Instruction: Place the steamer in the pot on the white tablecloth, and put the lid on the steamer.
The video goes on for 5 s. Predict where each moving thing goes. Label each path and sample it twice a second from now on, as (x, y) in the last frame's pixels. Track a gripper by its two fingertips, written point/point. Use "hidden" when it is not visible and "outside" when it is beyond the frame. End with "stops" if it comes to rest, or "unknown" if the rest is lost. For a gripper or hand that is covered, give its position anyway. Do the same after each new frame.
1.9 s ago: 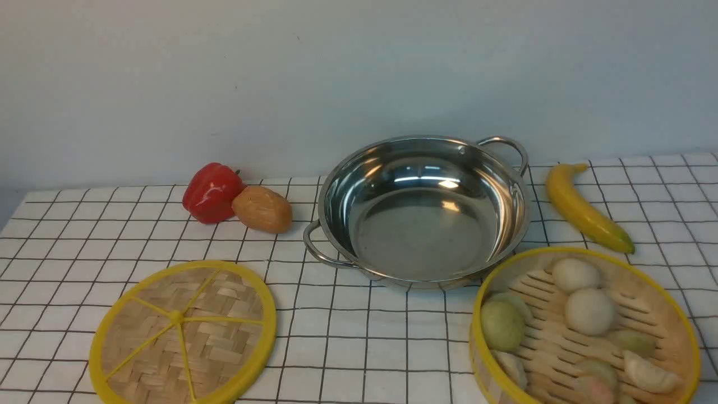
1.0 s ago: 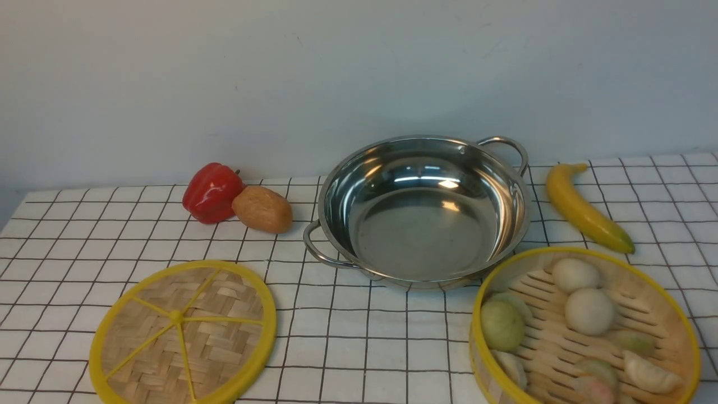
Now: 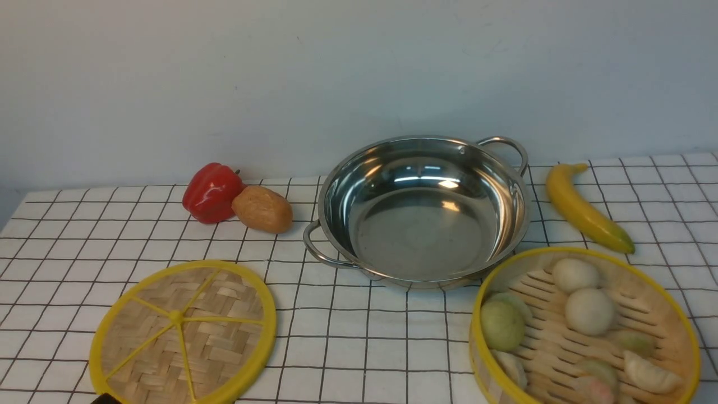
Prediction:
yellow-rimmed bamboo steamer with buns: (585, 340) (585, 340) (585, 340) (585, 340) (585, 340) (585, 340) (593, 343) (614, 351) (632, 316) (523, 204) (450, 159)
robot's left gripper: outside (75, 398)/(88, 387) outside (124, 321)/(150, 321) (143, 331)/(167, 332) stops
robot's right gripper: outside outside outside outside outside (685, 344)/(711, 349) (694, 353)/(705, 355) outside outside (640, 179)/(651, 179) (530, 140)/(538, 140)

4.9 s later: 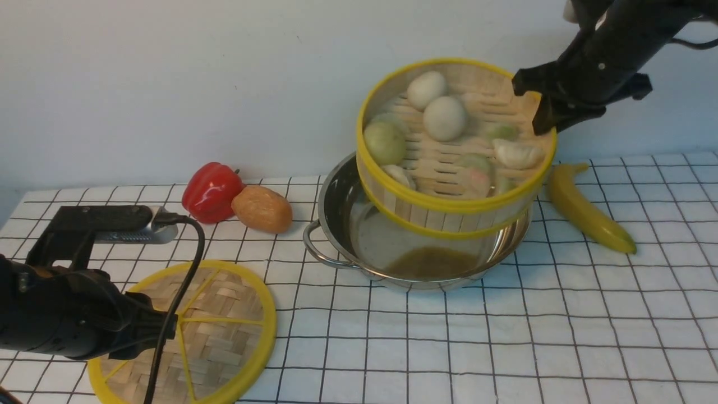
yellow-rimmed bamboo steamer with buns: (457, 148) (424, 201) (422, 198) (420, 203) stops
yellow-rimmed woven bamboo lid: (183, 336) (183, 336) (183, 336) (183, 336) (183, 336) (183, 336) (183, 336) (183, 336) (183, 336) (183, 336) (173, 323)
robot's left gripper: (143, 332)/(167, 333) (146, 331)/(170, 332) (146, 331)/(170, 332) (146, 330)/(170, 331) (146, 330)/(170, 331) (146, 329)/(170, 330) (146, 329)/(170, 330) (145, 320)/(169, 321) (154, 304)/(177, 304) (168, 306)/(190, 306) (174, 317)/(192, 317)
robot's right gripper: (537, 131)/(545, 131) (499, 179)/(507, 180) (493, 172)/(501, 172) (491, 180)/(498, 180) (493, 185)/(501, 185) (477, 185)/(495, 186) (465, 175)/(499, 178) (484, 112)/(521, 113) outside outside outside

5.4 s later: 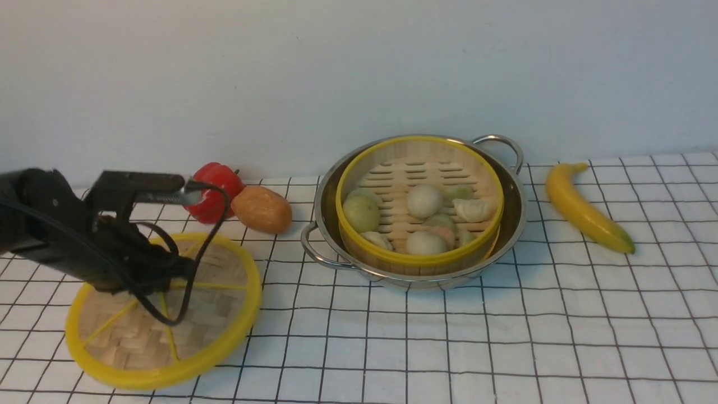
yellow-rimmed woven bamboo lid: (164, 311) (294, 237) (401, 178) (414, 182) (418, 183) (418, 182) (418, 184) (417, 186) (417, 190) stops
robot's left gripper: (156, 275)/(168, 276) (298, 137)/(310, 140) (403, 155)/(413, 161) (414, 155)/(424, 160) (419, 157)/(429, 162) (418, 158)/(428, 163) (415, 162)/(425, 167) (418, 160)/(428, 166) (420, 167)/(429, 172) stops

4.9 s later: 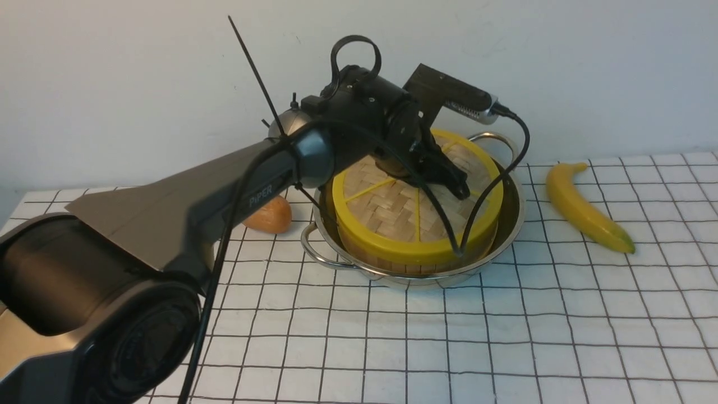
robot's left gripper: (416, 167)/(426, 172) (413, 166)/(428, 173) (384, 109)/(417, 126) (314, 85)/(314, 85) (185, 176)/(185, 176) (139, 276)/(139, 276) (138, 274)/(139, 275) (10, 351)/(15, 351) outside stops

